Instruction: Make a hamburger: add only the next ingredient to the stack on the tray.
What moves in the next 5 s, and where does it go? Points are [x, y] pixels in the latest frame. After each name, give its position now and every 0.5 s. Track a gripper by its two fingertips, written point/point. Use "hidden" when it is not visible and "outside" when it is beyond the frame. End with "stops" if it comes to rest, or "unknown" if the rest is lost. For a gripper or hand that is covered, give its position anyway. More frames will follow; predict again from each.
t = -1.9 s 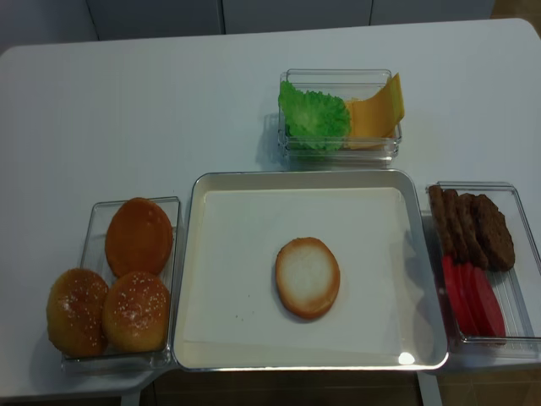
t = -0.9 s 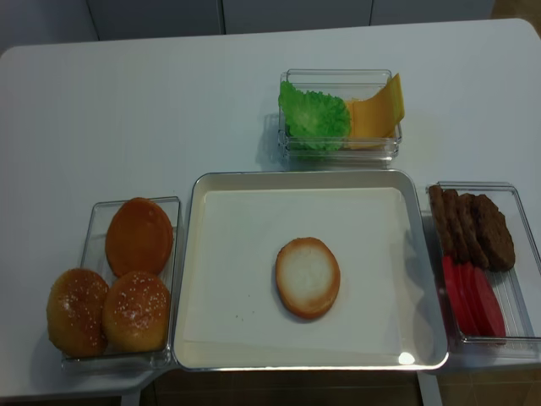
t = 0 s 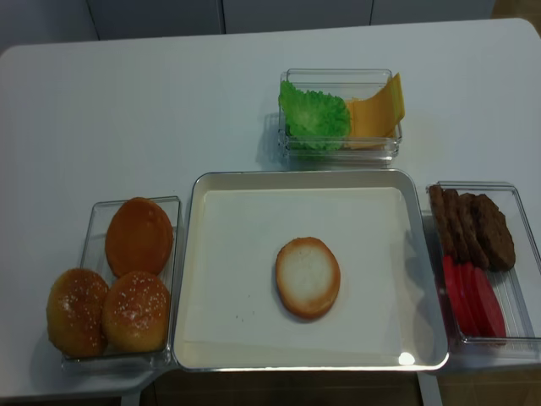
green lettuce leaf: [311, 115] [311, 115] [311, 115] [311, 115] [311, 115] [311, 115] [312, 115] [312, 116] [311, 115] [307, 102] [315, 88]
black robot gripper: outside [526, 316]/[531, 304] [446, 183]/[449, 167] [363, 119]/[365, 105] [300, 90]/[306, 77] [275, 99]/[285, 84] [277, 110]/[285, 93] [285, 111]/[287, 99] [288, 109]/[289, 100] [298, 88]/[297, 79] [319, 62]/[317, 54]

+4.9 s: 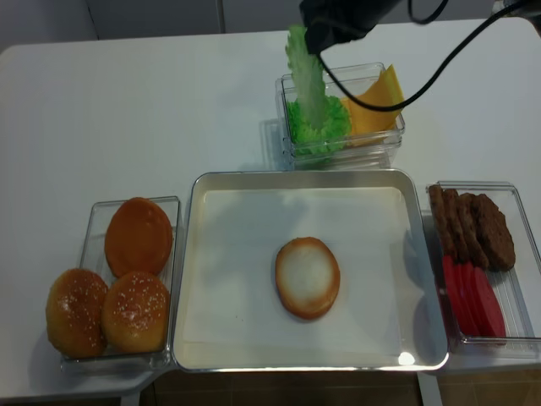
green lettuce leaf: [307, 77] [340, 121] [340, 173] [341, 224] [334, 242] [326, 253] [322, 256] [320, 258] [321, 260] [321, 258] [313, 272]
black robot gripper: [310, 52]/[309, 44] [346, 94]/[343, 86] [345, 150]/[342, 142] [344, 206]/[341, 199] [333, 228]/[330, 220] [320, 240]/[317, 232] [315, 244]/[313, 236] [314, 246]/[311, 238] [319, 247]/[316, 240] [317, 243]/[317, 235] [307, 246]/[323, 235]

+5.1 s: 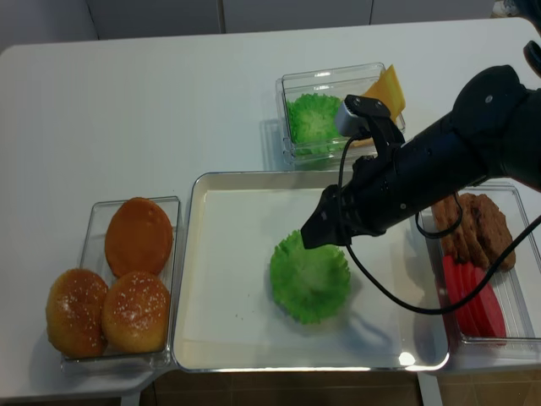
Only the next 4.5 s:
black robot gripper: [304, 247]/[325, 234] [347, 230]/[355, 217] [425, 217]/[436, 206] outside outside outside outside outside outside outside

